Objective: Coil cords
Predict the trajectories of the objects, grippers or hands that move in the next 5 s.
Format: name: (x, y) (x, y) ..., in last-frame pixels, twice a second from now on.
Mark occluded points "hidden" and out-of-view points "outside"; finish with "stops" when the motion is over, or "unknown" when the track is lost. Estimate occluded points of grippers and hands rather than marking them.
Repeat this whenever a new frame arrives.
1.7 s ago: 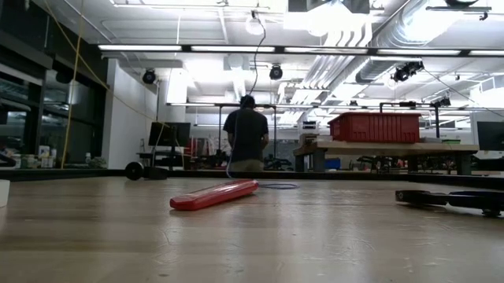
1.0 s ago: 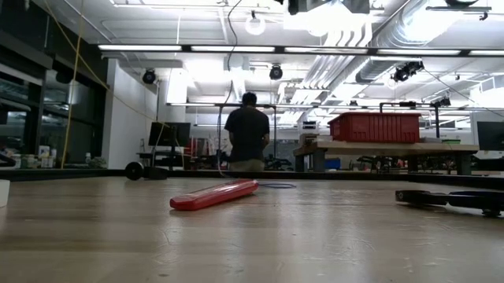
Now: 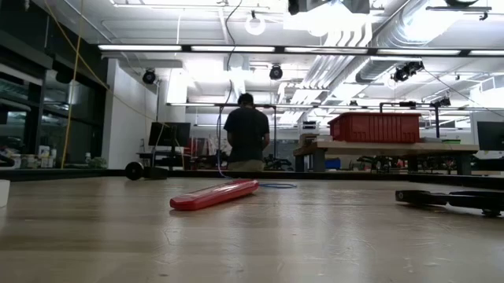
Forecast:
thin blue cord: (229, 108) (229, 109) (230, 110) (239, 109) (246, 108) (249, 104) (252, 100) (252, 96) (246, 91) (241, 86) (236, 85)

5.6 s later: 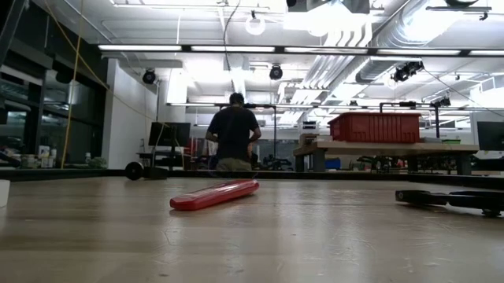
thin blue cord: (229, 85) (246, 85) (246, 85) (244, 86) (252, 84) (268, 78) (284, 72) (290, 69) stops

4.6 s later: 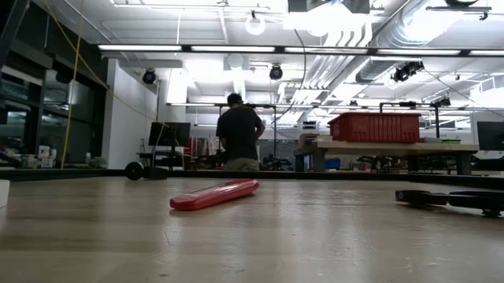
thin blue cord: (291, 69) (293, 71) (264, 82) (263, 93) (255, 86) (252, 78) (284, 72) (295, 66) (278, 60) (264, 61) (260, 61)

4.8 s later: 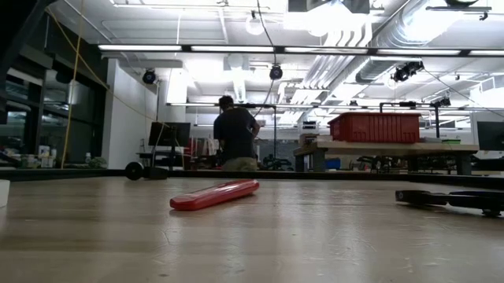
thin blue cord: (263, 61) (257, 61) (250, 61) (246, 61) (250, 63) (257, 62) (264, 54) (291, 51) (304, 47) (263, 38) (268, 33)

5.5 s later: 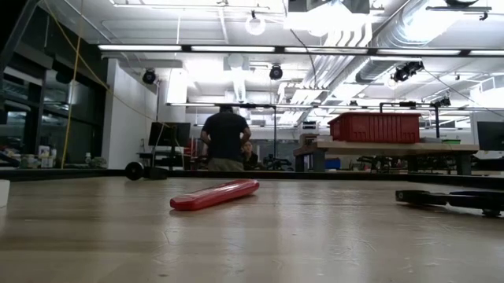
thin blue cord: (299, 41) (274, 37) (280, 35) (289, 35) (284, 35) (296, 24) (308, 13) (289, 10) (276, 10) stops

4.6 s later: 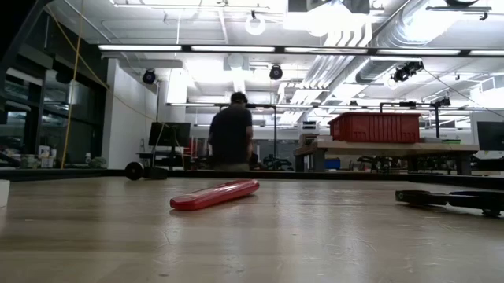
thin blue cord: (272, 9) (273, 12) (235, 24) (251, 23) (265, 22) (266, 25) (272, 25) (265, 25) (276, 26) (288, 26) (295, 26)

